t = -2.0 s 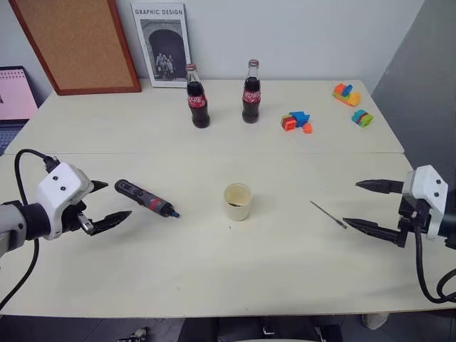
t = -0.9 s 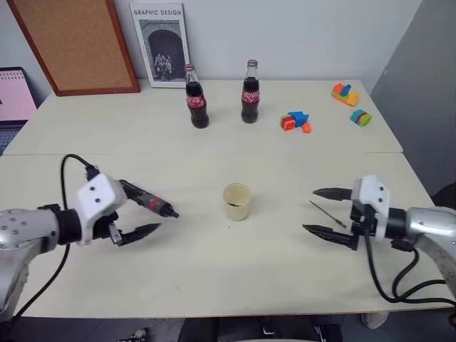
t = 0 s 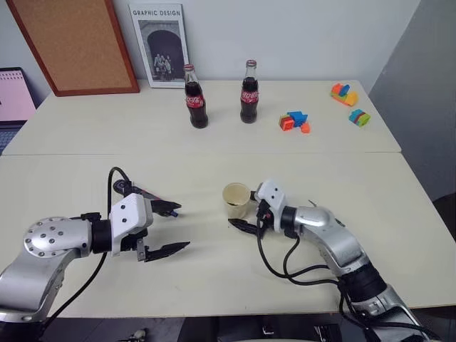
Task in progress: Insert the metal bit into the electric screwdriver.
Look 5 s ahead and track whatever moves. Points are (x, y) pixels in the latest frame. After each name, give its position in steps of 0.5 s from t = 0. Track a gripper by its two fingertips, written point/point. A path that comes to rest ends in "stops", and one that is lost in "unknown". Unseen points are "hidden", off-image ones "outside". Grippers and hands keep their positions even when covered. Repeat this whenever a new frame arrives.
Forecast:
beige plastic cup: (237, 202) (237, 202) (338, 161) (363, 162) (367, 164) (364, 164) (373, 167) stops
left gripper: (182, 206)/(190, 242) (191, 199)/(201, 236) (261, 185)/(269, 221) (287, 172)/(299, 207) (288, 175)/(300, 209) (258, 172)/(265, 209) (165, 182)/(158, 217) (176, 191)/(162, 222) (182, 194)/(165, 224) (178, 194)/(162, 223) (173, 203)/(166, 218)
right gripper: (239, 192)/(228, 219) (237, 194)/(224, 214) (346, 160)/(321, 170) (372, 162)/(347, 166) (375, 162)/(348, 165) (377, 194)/(347, 212) (286, 194)/(276, 232) (269, 208)/(259, 246) (265, 212)/(253, 252) stops

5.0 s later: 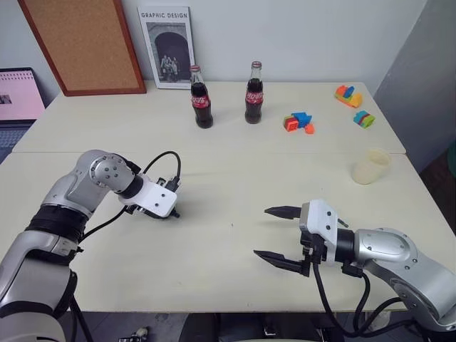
dark electric screwdriver: (146, 198) (189, 176) (246, 164) (245, 167) (245, 167) (259, 175) (262, 178) (263, 179) (263, 179) (260, 176) (258, 170)
long metal bit: (328, 214) (328, 214) (328, 214) (328, 214) (328, 214) (328, 214) (328, 214) (331, 212) (330, 210) (309, 153) (289, 88)
left gripper: (173, 203)/(166, 218) (216, 172)/(215, 185) (256, 140)/(264, 150) (251, 144)/(260, 152) (249, 142)/(259, 150) (264, 151)/(274, 160) (267, 155)/(279, 165) (269, 155)/(280, 166) (269, 155)/(281, 166) (265, 153)/(276, 164) (262, 146)/(274, 155)
right gripper: (264, 211)/(253, 251) (284, 198)/(272, 237) (295, 178)/(281, 217) (289, 171)/(275, 211) (304, 170)/(289, 205) (342, 193)/(325, 217) (341, 200)/(326, 224) (334, 209)/(331, 214) (331, 207)/(328, 211) (310, 154)/(307, 156) (290, 90)/(286, 93)

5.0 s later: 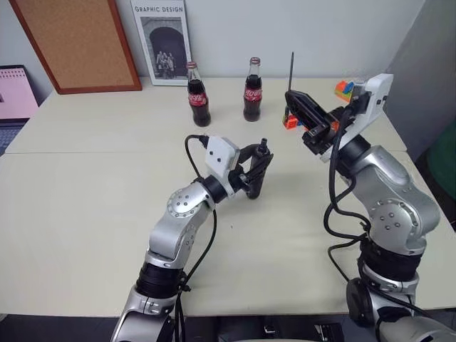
dark electric screwdriver: (258, 170) (258, 180) (254, 180) stops
long metal bit: (289, 88) (276, 104) (266, 103) (263, 112) (259, 120) (258, 124) (261, 124) (262, 126) (262, 127) (259, 132) (257, 135)
left gripper: (262, 146)/(274, 155) (264, 156)/(274, 167) (257, 155)/(268, 165) (256, 155)/(267, 165) stops
right gripper: (290, 90)/(286, 93) (276, 108)/(271, 112) (266, 107)/(261, 110) (263, 115)/(258, 119) (260, 122)/(256, 125) (259, 126)/(254, 129) (261, 126)/(256, 130) (262, 128)/(257, 131) (262, 129)/(257, 132) (260, 134)/(256, 137) (257, 141)/(252, 146)

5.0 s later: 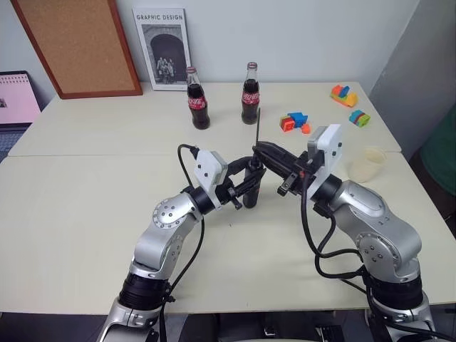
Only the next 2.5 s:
dark electric screwdriver: (252, 180) (253, 180) (250, 178) (193, 153) (203, 173) (207, 171)
long metal bit: (257, 135) (260, 134) (259, 132) (227, 127) (250, 183) (254, 187)
left gripper: (255, 158)/(266, 168) (256, 158)/(267, 168) (253, 154)/(264, 165) (208, 133)/(216, 148) (221, 169)/(218, 185) (225, 168)/(222, 188)
right gripper: (257, 142)/(252, 147) (260, 142)/(240, 161) (288, 139)/(266, 160) (304, 154)/(283, 182) (292, 183)/(281, 223) (294, 189)/(283, 229)

